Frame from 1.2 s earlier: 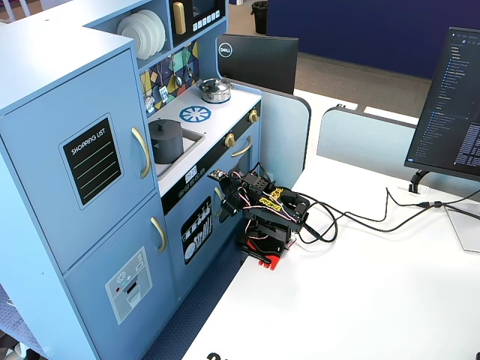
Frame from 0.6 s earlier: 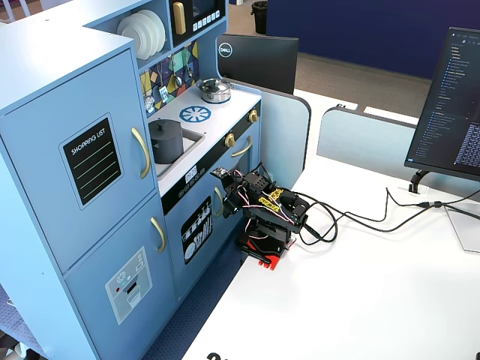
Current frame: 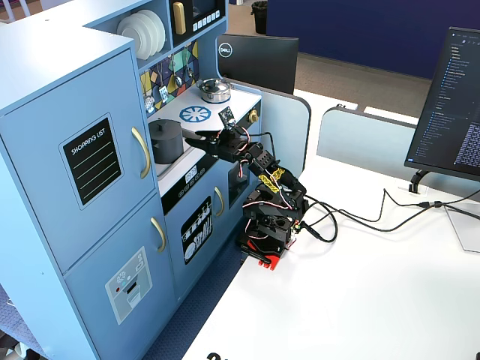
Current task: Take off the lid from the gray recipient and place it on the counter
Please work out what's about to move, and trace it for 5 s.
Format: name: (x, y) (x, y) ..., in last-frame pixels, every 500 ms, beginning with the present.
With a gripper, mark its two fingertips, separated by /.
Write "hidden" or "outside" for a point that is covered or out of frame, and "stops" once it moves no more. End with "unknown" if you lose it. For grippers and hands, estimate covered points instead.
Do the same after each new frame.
gray round lid: (164, 130) (164, 130) (164, 130) (164, 129) (163, 126) (162, 123) (176, 111) (203, 97) (211, 103) (210, 117) (210, 124)
black robot gripper: (185, 140)/(195, 133) (174, 135)/(185, 125) (163, 131)/(174, 120) (157, 130)/(167, 120) (155, 125)/(163, 118) (154, 121)/(160, 117) (169, 109)/(173, 106) (197, 94)/(202, 92) (205, 101)/(209, 99) (204, 114)/(209, 112) (203, 122)/(209, 119)

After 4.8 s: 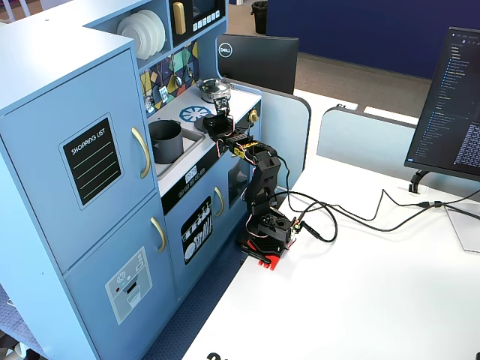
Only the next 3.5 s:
black robot gripper: (204, 121)/(209, 119) (202, 124)/(208, 119) (199, 126)/(208, 118) (197, 128)/(207, 118) (204, 157)/(211, 150) (211, 186)/(215, 183) (216, 206)/(219, 204) (220, 223)/(222, 220)

